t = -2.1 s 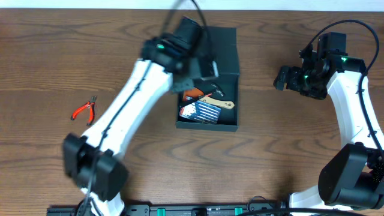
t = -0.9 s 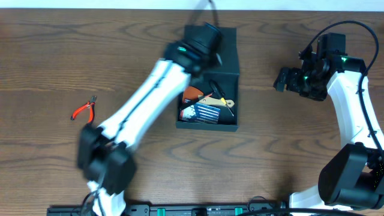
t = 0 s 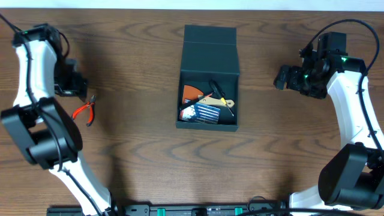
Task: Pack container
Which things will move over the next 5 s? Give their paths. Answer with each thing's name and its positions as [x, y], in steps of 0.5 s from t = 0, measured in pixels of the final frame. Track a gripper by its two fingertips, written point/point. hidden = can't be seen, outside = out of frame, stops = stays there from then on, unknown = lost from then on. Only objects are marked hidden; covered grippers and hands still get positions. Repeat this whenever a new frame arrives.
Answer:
robot's left gripper: [60, 103]/[86, 104] [77, 111]/[94, 113] [79, 102]/[95, 107] [88, 102]/[101, 105] [89, 107]/[101, 110] [83, 102]/[96, 105] [83, 100]/[97, 101] [75, 103]/[91, 103] [77, 121]/[92, 120] [85, 130]/[99, 130] [86, 125]/[99, 126]
robot's right gripper: [275, 82]/[302, 89] [276, 75]/[304, 82] [279, 75]/[307, 82] [280, 75]/[308, 82] [280, 75]/[308, 82] [280, 75]/[308, 82] [280, 74]/[308, 81] [280, 74]/[308, 81] [280, 75]/[308, 82] [280, 76]/[308, 83] [280, 78]/[308, 85]

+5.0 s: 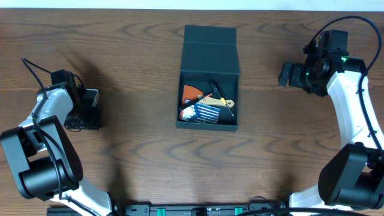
dark box with hinged lid: [209, 79] [209, 79] [209, 79] [209, 79] [209, 79] [209, 79] [209, 79] [209, 79] [209, 79] [208, 78] [204, 71]
robot's left gripper: [86, 125]/[99, 126] [96, 124]/[99, 124] [94, 109]/[95, 109] [156, 92]/[156, 92] [194, 113]/[194, 114] [201, 91]/[202, 118] [156, 38]/[179, 61] [142, 45]/[142, 45] [158, 65]/[158, 64] [179, 62]/[179, 62] [167, 32]/[168, 32]
robot's right gripper: [280, 78]/[308, 85] [279, 79]/[307, 86] [279, 79]/[307, 86] [279, 79]/[307, 86] [279, 80]/[307, 87] [279, 82]/[307, 89] [280, 79]/[299, 84] [263, 58]/[263, 58] [246, 67]/[246, 67] [230, 57]/[230, 57] [229, 36]/[229, 36]

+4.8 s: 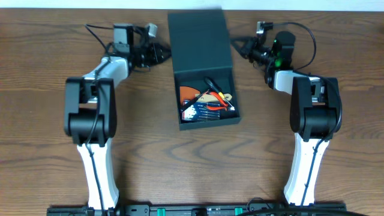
dark box with hinged lid: [203, 69] [204, 74] [205, 75] [205, 75] [204, 75] [204, 75] [204, 75] [204, 74] [207, 65] [208, 91] [208, 97]
robot's left gripper: [171, 49]/[172, 49] [160, 33]/[160, 32] [157, 55]/[158, 55] [165, 60]/[165, 60] [170, 59]/[170, 59] [172, 62]/[172, 62] [169, 62]/[169, 62] [178, 59]/[178, 59] [180, 41]/[180, 40] [178, 37]/[178, 37] [155, 72]/[155, 72]
robot's right gripper: [230, 38]/[230, 38] [229, 32]/[229, 32] [244, 57]/[244, 57] [249, 60]/[249, 60] [233, 59]/[233, 59] [230, 49]/[230, 49] [230, 52]/[230, 52] [225, 51]/[225, 51] [229, 44]/[229, 44] [227, 31]/[227, 31] [240, 70]/[240, 70]

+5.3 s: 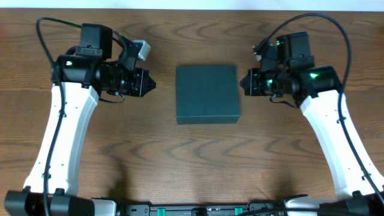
robot's left gripper: [153, 86]/[153, 86] [178, 106]/[179, 106] [182, 107]/[182, 107] [141, 87]/[142, 87] [71, 122]/[73, 122] [52, 140]/[95, 135] stops
robot's right gripper: [241, 84]/[241, 84] [227, 99]/[227, 99] [226, 98]/[226, 98] [262, 78]/[262, 78] [311, 136]/[311, 136] [293, 157]/[333, 148] [292, 157]/[334, 148] [299, 140]/[343, 137] [263, 138]/[294, 132] [263, 136]/[294, 131] [268, 135]/[300, 131]

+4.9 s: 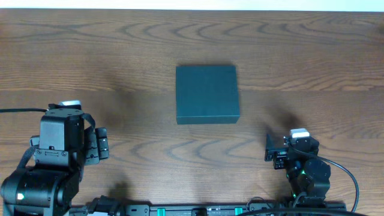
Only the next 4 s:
robot's left gripper: [53, 140]/[95, 135] [53, 140]/[95, 135] [48, 138]/[89, 125] [70, 147]/[98, 129] [74, 151]/[101, 135] stops

